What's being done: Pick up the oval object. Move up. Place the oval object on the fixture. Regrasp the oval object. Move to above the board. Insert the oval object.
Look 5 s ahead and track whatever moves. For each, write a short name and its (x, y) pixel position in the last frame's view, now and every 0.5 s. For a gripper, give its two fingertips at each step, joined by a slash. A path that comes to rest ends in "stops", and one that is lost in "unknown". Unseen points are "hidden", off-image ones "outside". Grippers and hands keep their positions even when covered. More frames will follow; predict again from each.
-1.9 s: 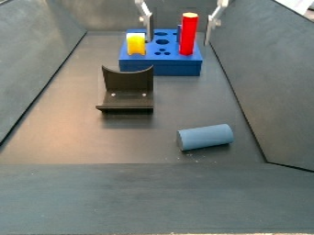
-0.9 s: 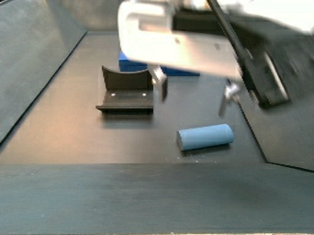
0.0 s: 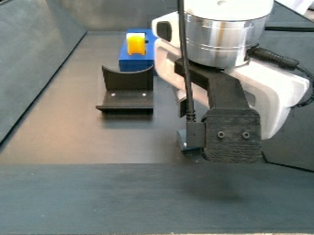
light blue oval peg: (205, 137) hidden hidden hidden hidden hidden hidden (206, 109) (209, 92) (214, 70) (198, 49)
gripper: (185, 116)/(220, 142) (185, 113)/(212, 138) (191, 123)/(215, 150) (196, 128)/(211, 144) (201, 129)/(212, 141) (198, 129)/(209, 141) (200, 119)/(212, 132) (202, 106)/(214, 118) (205, 91)/(219, 103) (211, 69)/(226, 81) (200, 49)/(216, 59)

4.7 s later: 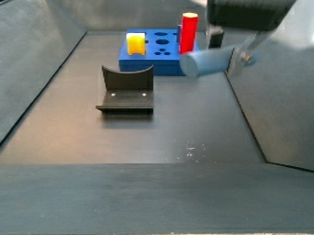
light blue oval peg: (217, 61) (185, 41) (163, 35) (147, 34) (130, 25) (126, 20) (127, 24) (129, 45) (128, 68) (127, 81) (127, 84)
gripper: (213, 59)/(230, 71) (184, 43)/(200, 50) (157, 36)/(174, 40) (138, 36)/(156, 38) (121, 25)/(140, 27) (116, 22)/(135, 23) (116, 21)/(135, 21) (120, 43)/(137, 42) (119, 71)/(135, 70) (109, 77)/(143, 77) (104, 54)/(142, 54)

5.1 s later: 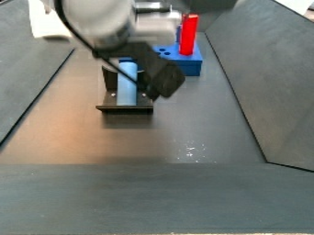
light blue oval peg: (127, 84) (127, 84) (127, 84) (127, 84) (127, 84) (127, 84) (127, 84) (127, 84) (127, 84) (127, 84) (127, 75)
gripper: (103, 49)/(141, 48) (101, 19)/(141, 17) (103, 7)/(143, 3) (103, 10)/(143, 5) (102, 11)/(144, 6) (102, 9)/(145, 6) (102, 6)/(146, 4) (104, 18)/(148, 14) (110, 50)/(149, 46) (112, 73)/(148, 70) (120, 75)/(136, 74)

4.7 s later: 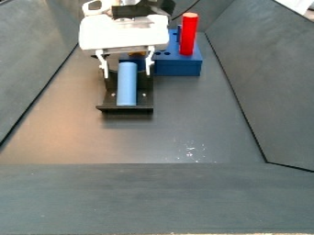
light blue oval peg: (127, 84) (127, 69) (125, 36) (123, 7) hidden hidden hidden hidden hidden hidden hidden
gripper: (112, 79)/(147, 77) (120, 63)/(136, 62) (117, 30)/(135, 30) outside outside outside outside outside outside outside outside

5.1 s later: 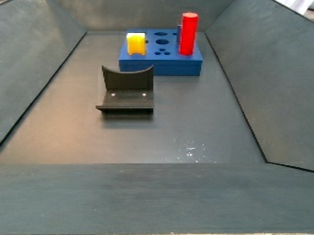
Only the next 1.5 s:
light blue oval peg: hidden (161, 0) (163, 13) (161, 17)
gripper: outside outside (156, 10)/(168, 10) (156, 13)/(167, 13)

